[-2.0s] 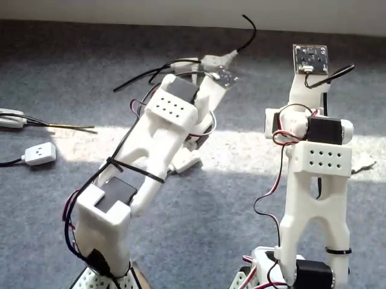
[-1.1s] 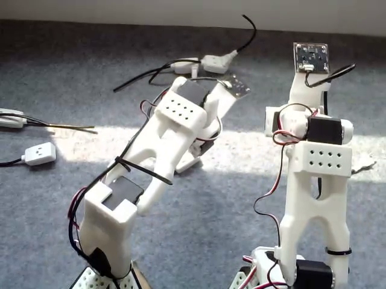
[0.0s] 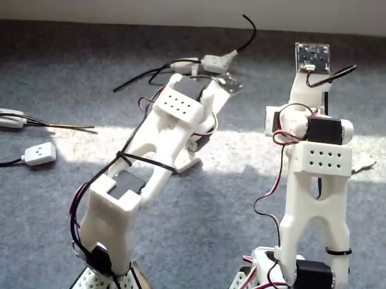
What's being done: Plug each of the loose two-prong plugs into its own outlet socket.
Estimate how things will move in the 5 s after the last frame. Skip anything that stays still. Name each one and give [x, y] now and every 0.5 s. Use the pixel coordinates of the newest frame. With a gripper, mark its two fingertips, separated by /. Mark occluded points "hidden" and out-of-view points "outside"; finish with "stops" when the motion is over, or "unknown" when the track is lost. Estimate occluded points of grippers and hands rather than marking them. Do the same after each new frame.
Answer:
white outlet socket with black cord: [185, 160] [185, 160] [185, 160] [185, 160] [185, 160] [185, 160] [186, 160] [188, 152] [190, 119] hidden [192, 50]
left gripper: [194, 154]/[179, 146] [199, 158]/[183, 151] [196, 158]/[181, 151] [196, 159]/[181, 151] [198, 160]/[182, 152] [196, 159]/[177, 151] [192, 162]/[173, 150] [189, 162]/[179, 145] [191, 111]/[181, 97] [188, 50]/[175, 40] [195, 57]/[184, 46]
right gripper: [297, 134]/[306, 134] [297, 134]/[306, 134] [297, 134]/[306, 134] [297, 134]/[306, 134] [297, 134]/[306, 134] [297, 134]/[306, 134] [297, 134]/[307, 134] [300, 134]/[310, 135] [308, 135]/[317, 137] stops

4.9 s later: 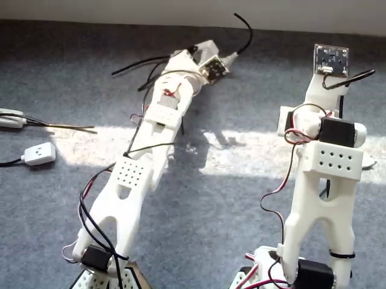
white outlet socket with black cord: [205, 49] [138, 52] [71, 54] [57, 66] [42, 78] [30, 88] hidden hidden [46, 64] [156, 24] [198, 47]
left gripper: [209, 57]/[197, 46] [138, 60]/[135, 48] [68, 63]/[72, 49] [56, 73]/[55, 61] [45, 83]/[37, 73] [36, 92]/[22, 83] [34, 89]/[20, 81] [36, 81]/[23, 72] [53, 68]/[42, 60] [162, 31]/[149, 19] [203, 51]/[193, 36]
right gripper: [308, 135]/[317, 137] [307, 136]/[317, 138] [306, 137]/[316, 138] [296, 142]/[306, 144] [286, 148]/[295, 149] [277, 153]/[287, 153] stops

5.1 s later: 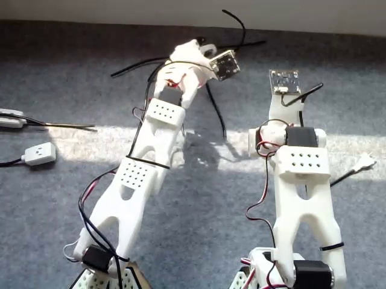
white outlet socket with black cord: [40, 154] [40, 154] [40, 154] [40, 153] [39, 150] [39, 147] [38, 145] [36, 142] [34, 140] [30, 139] [31, 144]
left gripper: [211, 55]/[202, 39] [152, 56]/[136, 43] [60, 77]/[40, 74] [31, 107]/[10, 102] [35, 125]/[15, 116] [39, 143]/[20, 130] [41, 149]/[22, 135] [41, 135]/[21, 126] [41, 121]/[20, 116] [31, 112]/[10, 114] [37, 142]/[17, 137]
right gripper: [277, 153]/[287, 153] [277, 153]/[287, 153] [276, 156]/[286, 156] [273, 160]/[283, 160] [272, 161]/[281, 161] stops

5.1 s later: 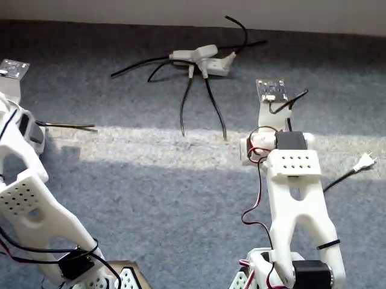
white outlet socket with black cord: [31, 144] [33, 144] [47, 142] [121, 132] [212, 142] [224, 158] [224, 152] stops
left gripper: [40, 149]/[20, 142] [41, 154]/[28, 138] [56, 148]/[42, 135] [131, 130]/[119, 123] [219, 150]/[211, 134] [223, 165]/[216, 148] [199, 131]/[185, 118] [152, 102]/[129, 95] [114, 117]/[84, 114] [116, 128]/[80, 129] [115, 137]/[76, 144]
right gripper: [270, 162]/[279, 161] [270, 162]/[279, 161] [272, 162]/[282, 162] [291, 164]/[300, 165] [328, 169]/[337, 173] [339, 173]/[348, 177] [343, 174]/[352, 178] [351, 174]/[360, 179] [355, 169]/[364, 176] [307, 159]/[317, 162] [255, 161]/[267, 160]

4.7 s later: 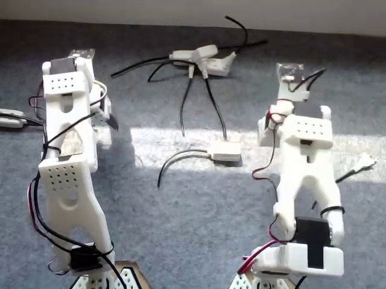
white outlet socket with black cord: [224, 152] [224, 152] [226, 151] [227, 149] [227, 149] [227, 149] [227, 149] [223, 149] [214, 148] [213, 149] [214, 153]
left gripper: [117, 130]/[78, 135] [113, 141]/[74, 149] [115, 141]/[75, 149] [117, 141]/[77, 149] [115, 141]/[77, 150] [110, 140]/[72, 150] [104, 140]/[68, 151] [101, 139]/[65, 152] stops
right gripper: [280, 154]/[291, 154] [239, 166]/[251, 163] [244, 170]/[257, 167] [250, 174]/[263, 171] [242, 176]/[256, 173] [215, 177]/[228, 172] [188, 179]/[200, 171] [166, 170]/[178, 161] [163, 146]/[176, 138] [207, 125]/[222, 121] [227, 144]/[240, 141]

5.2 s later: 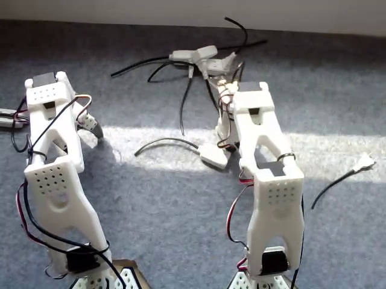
white two-prong plug with black cord: [362, 164] [362, 164] [362, 164] [362, 164] [362, 164] [362, 164] [362, 164] [362, 164] [318, 163] [210, 160] hidden
left gripper: [101, 139]/[65, 152] [101, 139]/[65, 152] [101, 139]/[65, 152] [57, 133]/[27, 155] [27, 125]/[10, 139] [15, 116]/[5, 126] [33, 105]/[17, 118] [50, 94]/[29, 110] [60, 88]/[36, 105] outside outside
right gripper: [230, 152]/[243, 149] [238, 142]/[251, 140] [250, 166]/[264, 166] [276, 164]/[289, 166] [289, 171]/[303, 173] [305, 173]/[319, 176] [325, 168]/[337, 173] [345, 163]/[356, 170] [314, 161]/[323, 166] [205, 162]/[215, 159] [119, 181]/[127, 171]

